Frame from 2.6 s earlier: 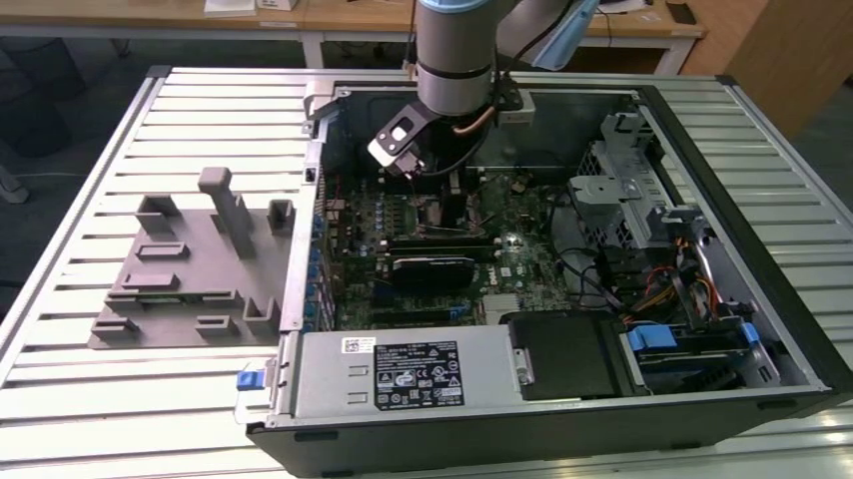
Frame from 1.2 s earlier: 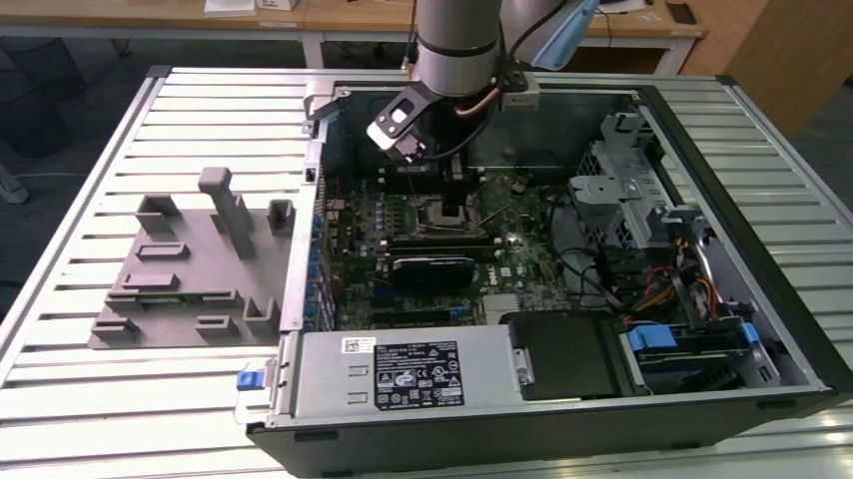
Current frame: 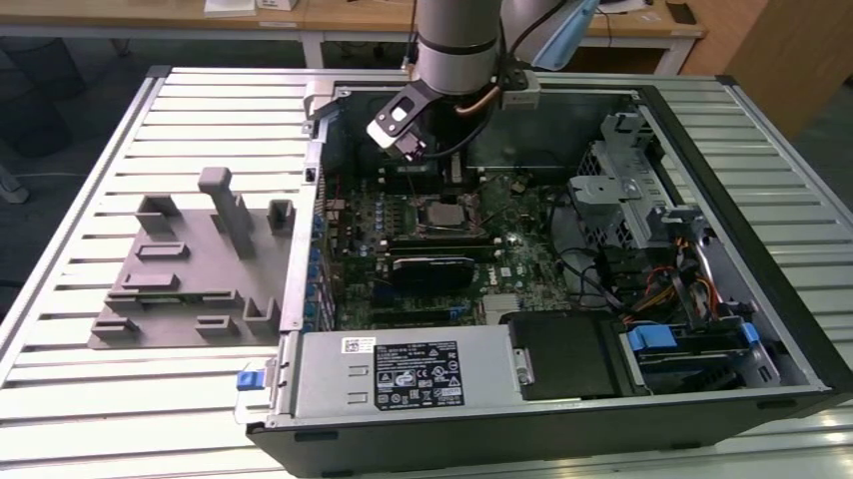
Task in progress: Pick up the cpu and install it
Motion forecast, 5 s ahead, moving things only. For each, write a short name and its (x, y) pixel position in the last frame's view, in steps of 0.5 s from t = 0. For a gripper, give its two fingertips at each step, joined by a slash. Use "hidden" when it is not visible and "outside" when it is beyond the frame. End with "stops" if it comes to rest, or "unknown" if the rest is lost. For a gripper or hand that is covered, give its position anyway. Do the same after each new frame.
gripper: (447, 210)/(446, 203) (447, 206)/(447, 206) (449, 206)/(449, 205) (452, 204)/(451, 203) (453, 196)/(453, 195) (453, 195)/(453, 195) (453, 195)/(453, 195) (453, 195)/(453, 195) (453, 194)/(453, 194) (454, 189)/(454, 189) (455, 184)/(455, 183)

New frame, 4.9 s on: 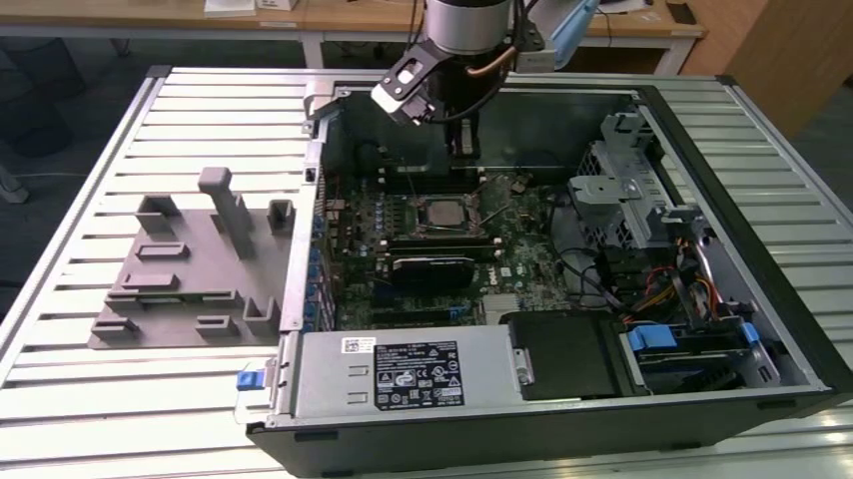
gripper: (455, 184)/(455, 184) (456, 181)/(456, 180) (456, 180)/(456, 180) (461, 180)/(461, 180) (466, 180)/(466, 180) (471, 180)/(471, 180) (479, 180)/(479, 180) (492, 180)/(492, 180) (507, 180)/(507, 180) (517, 180)/(517, 180) (522, 183)/(522, 183)

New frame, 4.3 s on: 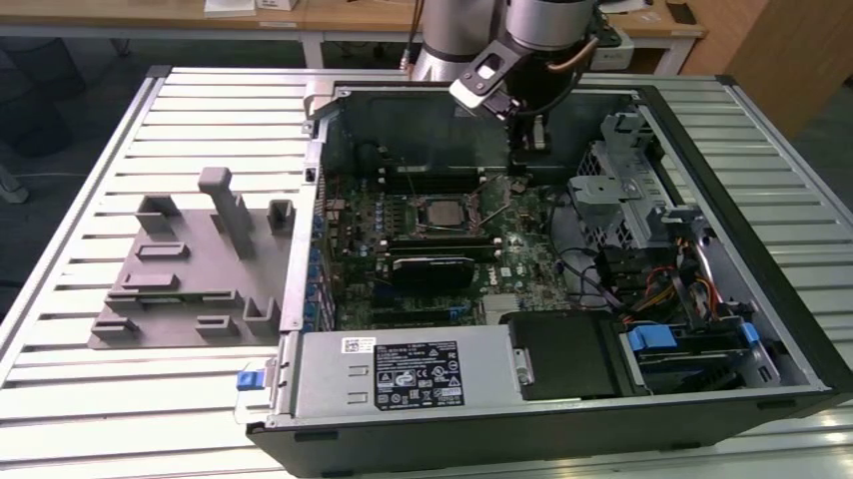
metal CPU socket retention plate: (490, 201) (490, 201) (490, 201) (490, 201) (490, 201) (490, 201) (490, 200) (488, 199) (481, 197) (472, 196) (456, 206)
gripper: (514, 180)/(514, 180) (521, 182)/(521, 181) (522, 186)/(522, 186) (521, 191)/(521, 191) (519, 196)/(519, 196) (519, 197)/(519, 197) (518, 197)/(517, 197) (511, 197)/(511, 197) (502, 198)/(502, 197) (491, 198)/(490, 198) (482, 198)/(482, 198)

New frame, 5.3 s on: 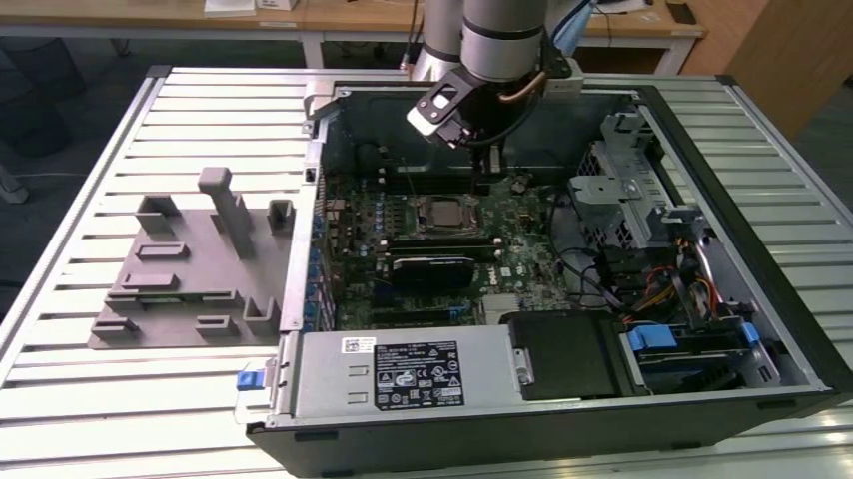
gripper: (479, 198)/(479, 198) (478, 198)/(477, 198) (472, 200)/(472, 199) (465, 203)/(465, 202) (458, 206)/(458, 206) (452, 210)/(452, 210) stops

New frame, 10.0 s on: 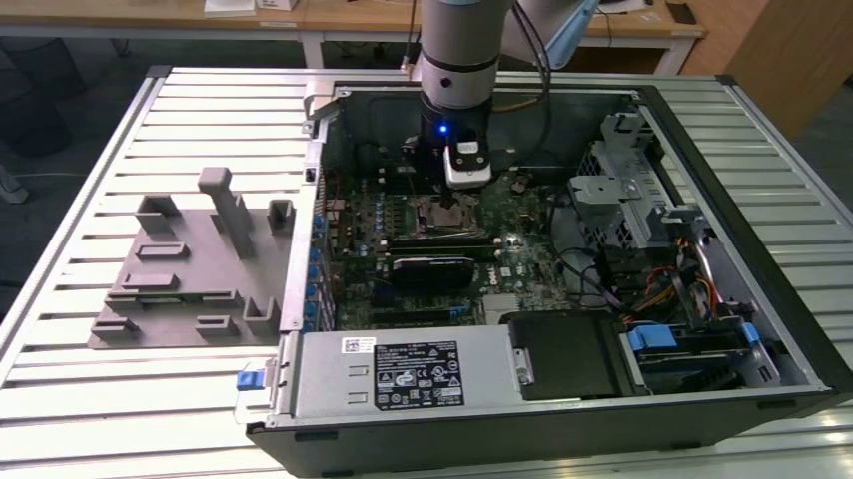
gripper: (447, 210)/(446, 209) (446, 210)/(446, 210) (446, 210)/(445, 210) (445, 210)/(445, 210) (445, 210)/(445, 210) (445, 213)/(444, 213) (442, 215)/(441, 215) (433, 216)/(433, 216) (426, 217)/(425, 217) stops

